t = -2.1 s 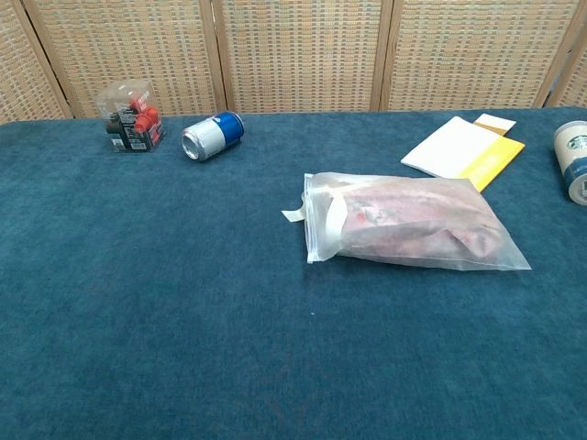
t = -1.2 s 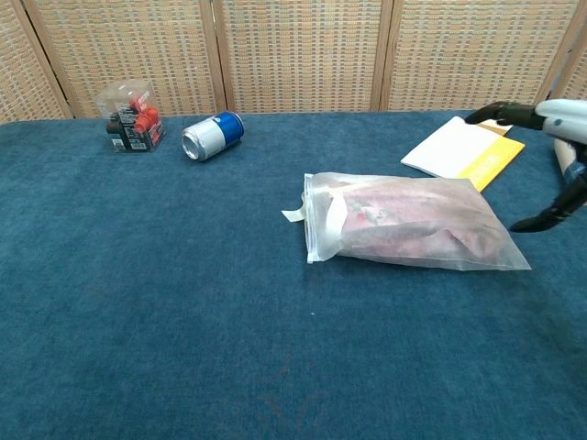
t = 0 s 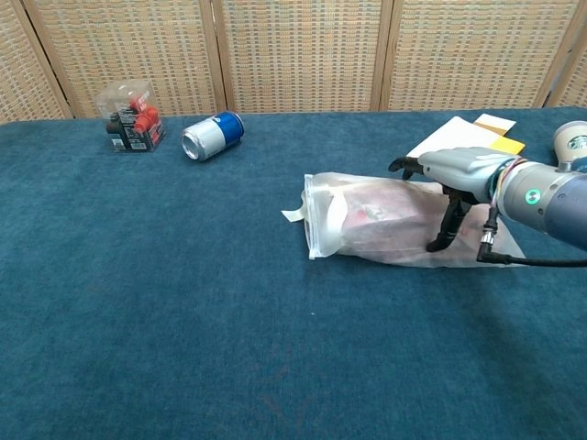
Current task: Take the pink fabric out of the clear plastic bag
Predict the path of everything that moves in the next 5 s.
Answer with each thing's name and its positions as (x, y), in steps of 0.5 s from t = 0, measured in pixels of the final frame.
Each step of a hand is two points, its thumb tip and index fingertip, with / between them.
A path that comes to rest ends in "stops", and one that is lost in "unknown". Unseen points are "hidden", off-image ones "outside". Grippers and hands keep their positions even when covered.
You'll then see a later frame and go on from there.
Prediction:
clear plastic bag: (406, 221) (391, 208) (357, 187) (312, 178) (286, 172) (279, 171) (272, 168) (268, 166) (271, 168) (284, 182) (296, 192)
pink fabric: (405, 219) (388, 208) (356, 187) (312, 179) (286, 173) (279, 172) (271, 169) (267, 167) (270, 169) (283, 181) (295, 191)
left robot hand: outside outside outside (23, 140)/(50, 83) (125, 164)/(145, 116) (157, 163)/(176, 122) (170, 172)/(197, 123) (176, 175)/(209, 128) (186, 173)/(217, 137) (196, 175)/(221, 144) (201, 167)/(227, 135)
right robot hand: (427, 248)/(390, 169) (406, 202)/(390, 188) (378, 175)/(368, 162) (333, 161)/(325, 149) (307, 154)/(302, 142) (301, 151)/(296, 140) (295, 149)/(291, 138) (293, 146)/(288, 135) (297, 147)/(292, 135) (330, 170)/(320, 138) (414, 206)/(377, 114)

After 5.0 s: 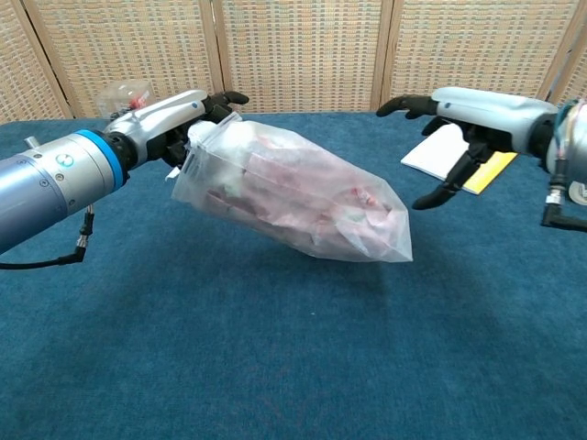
clear plastic bag: (296, 192) (300, 186) (307, 180) (314, 179) (319, 177) (320, 177) (318, 177) (316, 175) (318, 176) (330, 173) (388, 163)
pink fabric: (295, 191) (300, 184) (307, 177) (313, 176) (319, 174) (321, 175) (319, 174) (318, 173) (316, 172) (304, 157) (197, 104)
left robot hand: (201, 167)/(227, 135) (217, 149)/(250, 114) (232, 137)/(267, 104) (243, 136)/(277, 104) (255, 134)/(284, 103) (261, 136)/(286, 105) (262, 134)/(285, 105) (259, 130)/(280, 102) (257, 132)/(275, 101) (246, 118)/(254, 81) (200, 71)/(198, 25)
right robot hand: (414, 206)/(377, 114) (526, 255)/(476, 159) (569, 281)/(511, 188) (548, 280)/(538, 218) (467, 256)/(463, 219) (425, 246)/(423, 219) (414, 241)/(414, 218) (406, 240)/(407, 222) (409, 243)/(410, 225) (430, 237)/(431, 220) (491, 197)/(492, 180)

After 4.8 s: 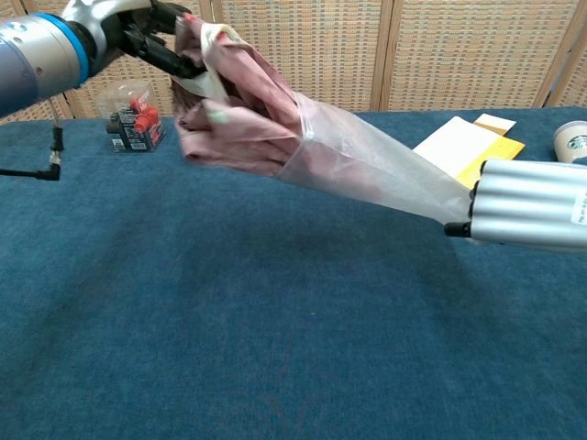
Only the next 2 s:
clear plastic bag: (365, 166) (422, 158) (438, 166) (444, 194) (444, 193)
pink fabric: (254, 117) (112, 85) (60, 117) (62, 195) (72, 211)
right robot hand: (474, 209)/(475, 192) (517, 178)/(518, 162) (535, 173)/(524, 136) (578, 192)/(517, 78) outside

